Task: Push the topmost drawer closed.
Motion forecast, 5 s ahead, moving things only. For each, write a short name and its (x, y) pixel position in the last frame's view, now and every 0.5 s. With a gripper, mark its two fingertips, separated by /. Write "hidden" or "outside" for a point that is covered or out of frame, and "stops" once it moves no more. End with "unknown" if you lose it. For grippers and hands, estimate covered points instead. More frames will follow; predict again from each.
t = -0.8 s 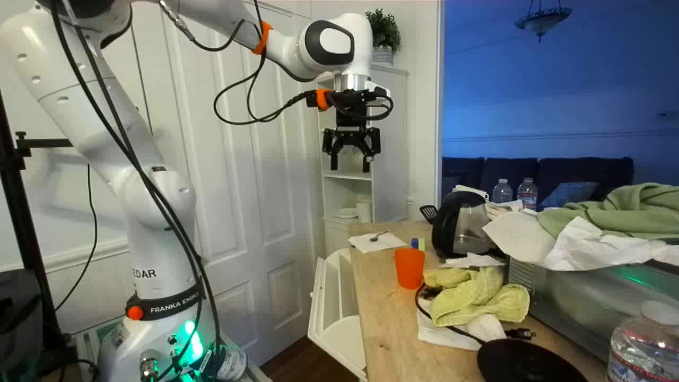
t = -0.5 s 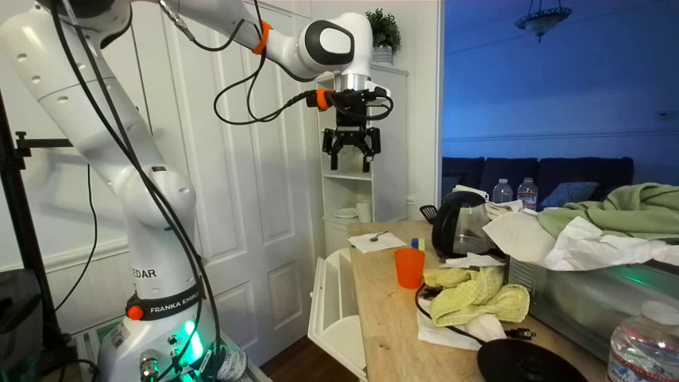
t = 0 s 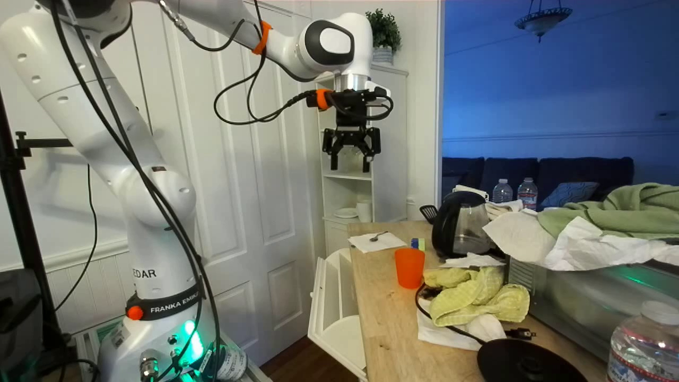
gripper: (366, 172)/(337, 170) (358, 186)/(332, 183) (328, 216)/(314, 208) (311, 244)/(308, 233) (308, 257)/(307, 246) (308, 256)/(307, 245) (305, 270)/(305, 258) (299, 288)/(301, 275) (305, 298)/(306, 285) (308, 302)/(309, 289) (313, 304)/(314, 291)

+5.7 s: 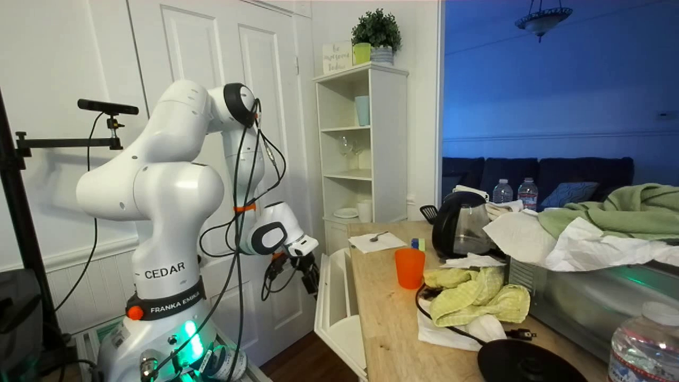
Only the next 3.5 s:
white tilt-out drawer: (341, 317) (347, 319) (353, 321) stops
gripper: (319, 297)/(320, 284) (331, 289)/(331, 275) (345, 278)/(345, 269) (347, 278)/(346, 275) (331, 288)/(332, 279) (312, 278)/(313, 265) (324, 270)/(320, 259) (329, 267)/(324, 256)

